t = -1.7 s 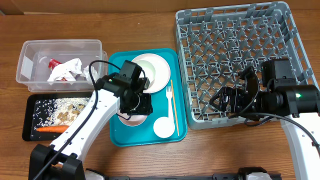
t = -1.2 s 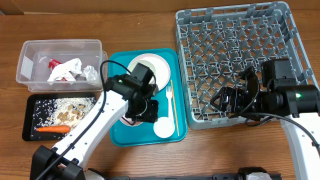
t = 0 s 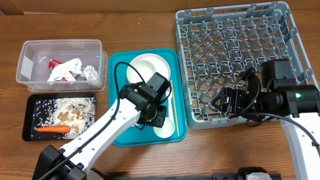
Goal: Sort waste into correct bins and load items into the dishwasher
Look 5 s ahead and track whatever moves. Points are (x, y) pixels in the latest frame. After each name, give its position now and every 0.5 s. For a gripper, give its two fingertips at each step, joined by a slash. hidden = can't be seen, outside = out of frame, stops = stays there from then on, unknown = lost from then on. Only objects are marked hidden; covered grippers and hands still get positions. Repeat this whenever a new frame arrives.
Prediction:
white cup: (164, 127) (164, 127) (164, 127) (164, 126) (161, 119) (156, 108) (161, 102) (174, 98) (177, 97) stops
robot's left gripper: (150, 120)/(160, 122) (150, 124)/(157, 125) (150, 124)/(157, 125) (152, 124)/(155, 124) (156, 125)/(156, 125) (142, 110)/(142, 110) (146, 86)/(146, 86) (163, 85)/(163, 85) (167, 86)/(167, 86) stops
robot's right gripper: (213, 104)/(236, 110) (214, 104)/(236, 110) (214, 104)/(236, 110) (214, 104)/(237, 110) (214, 104)/(237, 110) (214, 102)/(237, 108) (209, 104)/(230, 107) (199, 107)/(205, 95) (201, 108)/(200, 90) (196, 115)/(191, 92) (189, 119)/(182, 94)

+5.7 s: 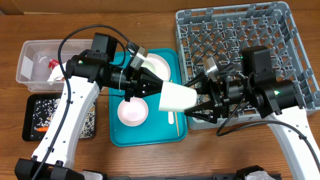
white cup: (177, 97) (177, 98) (176, 98) (176, 98) (176, 98) (175, 97) (173, 96) (171, 94) (170, 92) (167, 86) (176, 76)
robot's left gripper: (167, 86)/(167, 86) (167, 86)/(167, 86) (167, 86)/(167, 86) (167, 86)/(167, 86) (167, 86)/(167, 87) (166, 86)/(166, 86) (167, 86)/(166, 88) (165, 81)/(164, 89) (159, 77)/(159, 85) (158, 78)/(158, 85) (156, 78)/(157, 85)
robot's right gripper: (186, 114)/(180, 92) (186, 113)/(180, 90) (185, 113)/(178, 90) (183, 112)/(177, 90) (183, 114)/(176, 89) (182, 108)/(177, 90) (181, 109)/(176, 91) (179, 110)/(175, 93) (176, 104)/(174, 88) (172, 92)/(175, 79) (177, 82)/(182, 71)

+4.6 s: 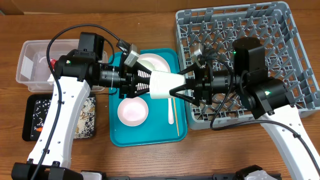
white cup: (167, 85) (177, 74) (188, 63) (211, 66) (221, 81) (222, 88) (222, 89) (221, 90) (219, 91) stops
robot's left gripper: (158, 78)/(158, 85) (155, 78)/(156, 85) (150, 79)/(153, 85) (147, 83)/(151, 89) (151, 91)/(155, 97) (151, 91)/(155, 97) (151, 91)/(155, 97) (151, 91)/(155, 97) (151, 91)/(155, 97) (146, 89)/(151, 92) (105, 96)/(128, 97)
robot's right gripper: (172, 91)/(175, 78) (177, 81)/(182, 70) (188, 67)/(199, 62) (213, 65)/(229, 68) (217, 81)/(233, 84) (218, 85)/(234, 88) (218, 86)/(234, 88) (216, 89)/(232, 92) (215, 88)/(233, 91) (212, 86)/(235, 90) (205, 85)/(231, 88)

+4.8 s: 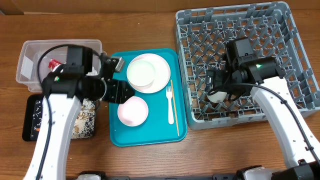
pink bowl: (133, 111) (133, 111) (133, 111) (133, 111) (134, 112) (135, 111) (144, 100) (163, 88) (167, 84) (167, 83) (171, 84)
robot's left gripper: (121, 91)/(133, 93) (107, 100)/(124, 99) (113, 114)/(128, 113) (113, 116)/(127, 114) (117, 118)/(126, 116) (121, 119)/(121, 119) (127, 93)/(127, 93) (149, 84)/(150, 84) (154, 82)/(154, 82) (155, 82)/(155, 82) (157, 82)/(157, 82)
robot's right gripper: (206, 85)/(231, 88) (206, 87)/(231, 89) (206, 87)/(231, 89) (206, 87)/(231, 90) (206, 87)/(231, 90) (206, 88)/(232, 91) (195, 89)/(218, 89) (188, 93)/(198, 86) (190, 90)/(196, 83) (185, 89)/(189, 78) (181, 91)/(186, 79)

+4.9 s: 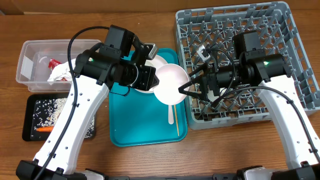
pink bowl: (171, 84) (170, 83) (170, 83) (170, 83) (170, 84) (170, 84) (170, 83) (172, 78) (184, 67) (210, 51) hidden
robot's right gripper: (181, 91)/(186, 79) (181, 86)/(185, 79) (180, 86)/(185, 79) (181, 85)/(185, 81) (182, 84)/(186, 81) (182, 84)/(186, 81) (182, 84)/(186, 81) (182, 78)/(187, 75) (189, 68)/(198, 66) (210, 53)/(222, 52) (226, 46)/(239, 45)

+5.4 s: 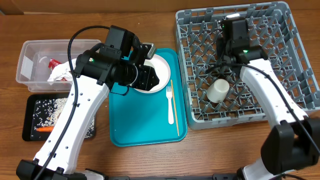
robot's left gripper: (151, 80)/(158, 81) (151, 80)/(157, 81) (150, 81)/(157, 82) (150, 81)/(156, 82) (146, 82)/(153, 83) (140, 80)/(147, 81) (127, 73)/(140, 72) (125, 75)/(138, 74) (128, 76)/(136, 75) (128, 77)/(136, 76) (129, 78)/(135, 77)
robot's right gripper: (225, 43)/(237, 41) (223, 39)/(234, 37) (220, 41)/(231, 38) (213, 43)/(232, 38) (207, 38)/(230, 35) (197, 60)/(221, 60) (198, 74)/(221, 75) stops

